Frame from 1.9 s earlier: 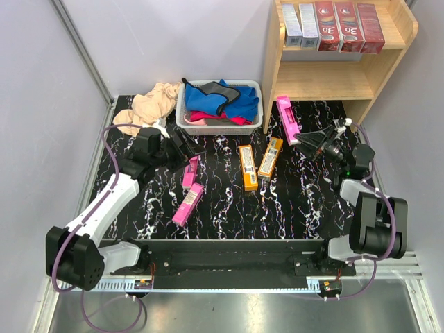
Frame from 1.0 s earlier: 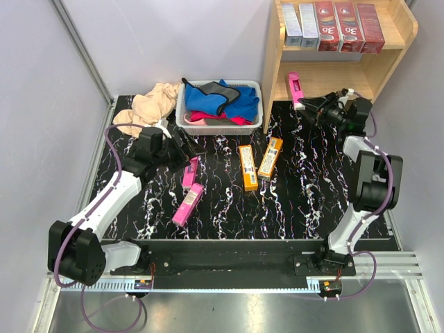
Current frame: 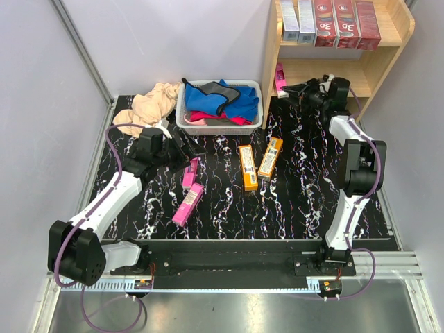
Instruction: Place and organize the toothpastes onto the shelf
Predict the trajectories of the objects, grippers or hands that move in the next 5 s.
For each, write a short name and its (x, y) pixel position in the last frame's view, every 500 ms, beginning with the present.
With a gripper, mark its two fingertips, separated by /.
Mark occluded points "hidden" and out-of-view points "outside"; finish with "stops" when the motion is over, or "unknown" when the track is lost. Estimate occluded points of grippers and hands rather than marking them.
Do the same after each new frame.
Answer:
pink toothpaste box: (191, 169) (191, 169) (191, 169) (191, 169) (191, 169) (191, 169) (191, 169) (191, 169) (190, 167) (195, 156) (193, 157)
robot's left gripper: (190, 162)/(206, 151) (191, 164)/(206, 152) (191, 166)/(206, 154) (191, 167)/(206, 155) (190, 168)/(206, 157) (178, 172)/(198, 164) (175, 167)/(196, 163) (184, 167)/(197, 166) (188, 166)/(195, 165) (193, 152)/(200, 149) (187, 160)/(191, 154)
robot's right gripper: (281, 90)/(281, 96) (280, 88)/(280, 102) (281, 93)/(281, 105) (281, 94)/(281, 98) (281, 91)/(281, 95) (281, 112)/(282, 118) (279, 142)/(283, 153) (277, 158)/(282, 169) (277, 161)/(283, 172) (263, 162)/(272, 171) (224, 171)/(237, 173)

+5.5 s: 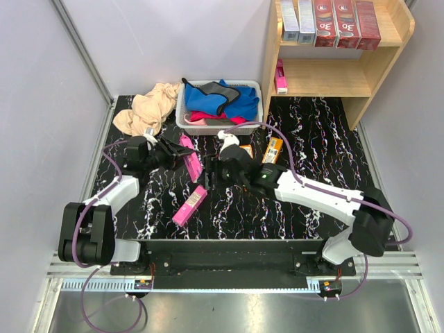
pink toothpaste box: (191, 158) (190, 157) (189, 157) (192, 158) (221, 140) (277, 115) (294, 105) (300, 79) (301, 76) (292, 75) (291, 76)
robot's left gripper: (190, 156)/(193, 150) (191, 155)/(193, 149) (191, 156)/(194, 147) (186, 160)/(194, 145) (172, 156)/(186, 144) (174, 160)/(189, 148) (179, 163)/(193, 151) (181, 163)/(196, 152) (184, 164)/(199, 153) stops
robot's right gripper: (199, 180)/(215, 178) (195, 178)/(209, 175) (198, 177)/(205, 175) (199, 179)/(206, 177) (225, 156)/(230, 159) (278, 133)/(280, 137) (298, 123)/(298, 128) (303, 92)/(303, 98) (302, 87)/(302, 93) (291, 86)/(292, 92) (290, 79)/(292, 95)

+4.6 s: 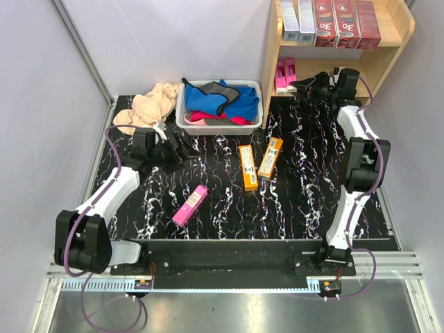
pink toothpaste box: (190, 205) (190, 205) (190, 205) (190, 205) (190, 205) (193, 206) (201, 195) (213, 174) (213, 171) stops
robot's left gripper: (185, 165)/(200, 155) (186, 166)/(201, 155) (187, 169)/(202, 159) (187, 173)/(204, 166) (188, 188)/(209, 188) (191, 197)/(203, 198) (200, 189)/(208, 189) (212, 167)/(219, 166) (207, 164)/(211, 160) (209, 162)/(213, 157) (206, 163)/(215, 153)
robot's right gripper: (290, 86)/(291, 92) (290, 82)/(293, 99) (290, 92)/(293, 111) (292, 91)/(296, 109) (291, 119)/(295, 136) (287, 144)/(293, 160) (281, 148)/(289, 163) (252, 161)/(265, 170) (217, 184)/(238, 185) (213, 188)/(227, 187) (215, 186)/(223, 186)

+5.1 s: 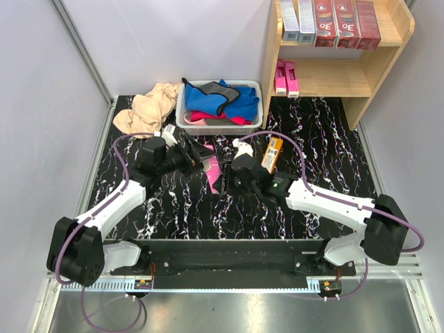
pink toothpaste box: (212, 169) (219, 160) (255, 136) (298, 118) (306, 96) (311, 77) (307, 81) (304, 77) stops
robot's left gripper: (205, 164)/(215, 152) (190, 164)/(206, 153) (188, 167)/(204, 157) (189, 168)/(205, 158) (189, 169)/(206, 159) (191, 172)/(208, 162) (193, 172)/(210, 163) (197, 175)/(214, 167) (200, 176)/(217, 168) (201, 177)/(219, 169) (205, 177)/(223, 169)
robot's right gripper: (215, 186)/(223, 185) (223, 177)/(229, 177) (257, 152)/(261, 155) (298, 133)/(299, 137) (307, 105)/(307, 110) (310, 89)/(311, 95) (306, 90)/(306, 96) (303, 86)/(303, 92) (300, 85)/(301, 96) (298, 92)/(301, 108) (299, 97)/(303, 115)

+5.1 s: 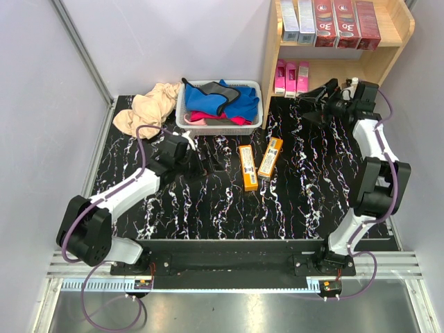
orange toothpaste box: (248, 168) (248, 168) (248, 168) (248, 168) (248, 168) (247, 168) (244, 169) (229, 154) (218, 151) (211, 151) (211, 150)
robot's left gripper: (206, 176)/(223, 169) (213, 175)/(231, 169) (217, 172)/(236, 167) (227, 164)/(248, 161) (235, 163)/(256, 163) (238, 161)/(252, 161) (240, 161)/(250, 162) (230, 141)/(239, 138) (208, 151)/(212, 144) (210, 147)/(213, 139) (208, 150)/(213, 135)
robot's right gripper: (299, 97)/(303, 115) (297, 125)/(302, 142) (291, 166)/(300, 181) (290, 173)/(299, 187) (289, 175)/(299, 189) (289, 176)/(299, 190) (288, 178)/(299, 192) (275, 168)/(289, 177) (230, 172)/(250, 172) (215, 173)/(230, 171) (216, 171)/(226, 169)

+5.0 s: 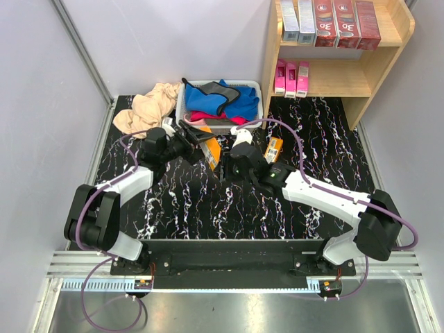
orange toothpaste box: (211, 150) (219, 145) (250, 129) (292, 112) (318, 103) (325, 91) (316, 85) (312, 80) stops
robot's left gripper: (208, 150)/(213, 135) (195, 150)/(207, 137) (185, 155)/(199, 142) (185, 156)/(200, 143) (185, 157)/(201, 144) (186, 155)/(201, 143) (186, 155)/(202, 143) (186, 155)/(202, 142) (187, 155)/(202, 143) (188, 155)/(204, 143) (206, 153)/(224, 145)
robot's right gripper: (216, 170)/(226, 169) (218, 168)/(227, 168) (250, 146)/(254, 151) (306, 129)/(307, 135) (319, 121)/(318, 127) (326, 103)/(325, 110) (314, 95)/(314, 103) (311, 88)/(311, 96) (307, 88)/(306, 104) (309, 90)/(307, 108) (311, 98)/(311, 115)

